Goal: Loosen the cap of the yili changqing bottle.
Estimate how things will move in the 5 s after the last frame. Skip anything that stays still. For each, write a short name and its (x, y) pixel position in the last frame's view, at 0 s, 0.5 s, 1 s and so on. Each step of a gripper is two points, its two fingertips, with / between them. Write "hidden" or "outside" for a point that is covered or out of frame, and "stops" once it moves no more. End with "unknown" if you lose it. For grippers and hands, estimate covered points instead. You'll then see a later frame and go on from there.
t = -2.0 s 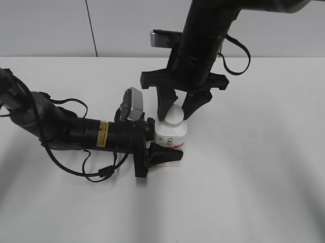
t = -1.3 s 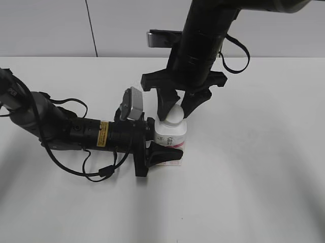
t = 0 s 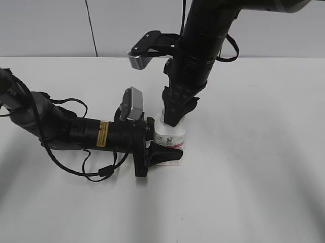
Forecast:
white bottle cap: (174, 115) (174, 115) (178, 110) (208, 110) (252, 115) (296, 120) (309, 120) (312, 123) (309, 132) (306, 140) (305, 145)
robot's right gripper: (171, 123)/(175, 109) (172, 123)/(174, 109) (175, 121)/(177, 107) (183, 106)/(190, 93) (250, 85)/(264, 82) (287, 118)/(303, 119) (303, 122)/(321, 122) (299, 122)/(316, 123) (293, 135)/(310, 136) (295, 141)/(312, 142) (295, 144)/(312, 146)

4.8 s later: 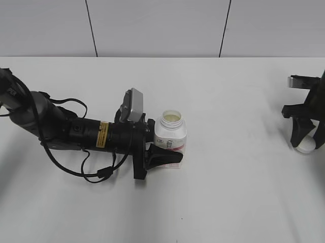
robot's left gripper: (181, 143)/(183, 158) (181, 143)/(183, 158) (181, 143)/(183, 158) (181, 144)/(182, 158) (181, 138)/(183, 155) (183, 132)/(186, 151) (186, 118)/(188, 137) (187, 84)/(190, 104) (132, 31)/(147, 48) (68, 44)/(93, 45) (57, 79)/(82, 81)
robot's right gripper: (295, 144)/(312, 146) (294, 144)/(312, 146) (292, 143)/(313, 145) (293, 129)/(315, 131) (294, 127)/(315, 129) (294, 127)/(315, 129) (294, 126)/(316, 128) (296, 99)/(317, 101) (304, 78)/outside (308, 62)/outside (309, 58)/outside

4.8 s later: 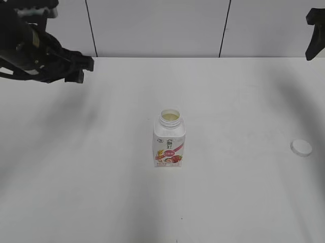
robot's left gripper: (56, 70)/(81, 71) (48, 74)/(74, 76) (5, 72)/(33, 70) outside/(10, 78) outside outside outside stops
robot's right gripper: (310, 58)/outside (311, 58)/outside (320, 45)/outside outside outside outside outside stops

